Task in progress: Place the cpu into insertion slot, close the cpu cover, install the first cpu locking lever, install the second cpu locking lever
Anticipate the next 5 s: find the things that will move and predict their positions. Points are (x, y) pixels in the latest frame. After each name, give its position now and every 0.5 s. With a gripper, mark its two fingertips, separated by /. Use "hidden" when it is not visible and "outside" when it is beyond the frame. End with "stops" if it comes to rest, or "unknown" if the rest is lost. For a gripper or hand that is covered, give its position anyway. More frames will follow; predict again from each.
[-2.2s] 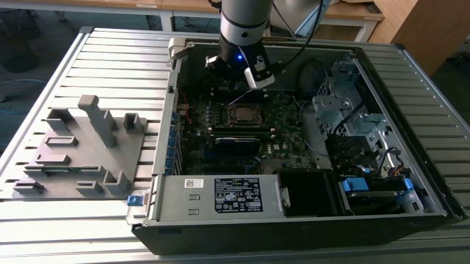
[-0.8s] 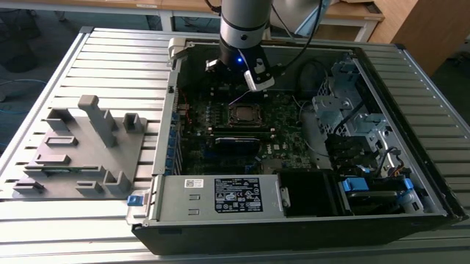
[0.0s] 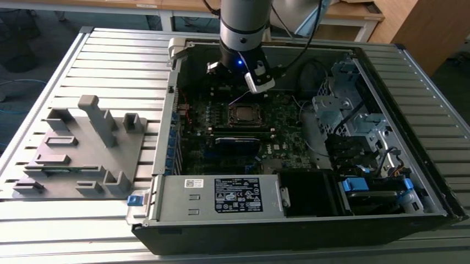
gripper: (235, 93)/(235, 93) (238, 93)/(238, 93) (241, 94)/(241, 94) (241, 94)/(241, 94) (241, 95)/(241, 95) (242, 95)/(242, 95) (244, 95)/(244, 95) stops

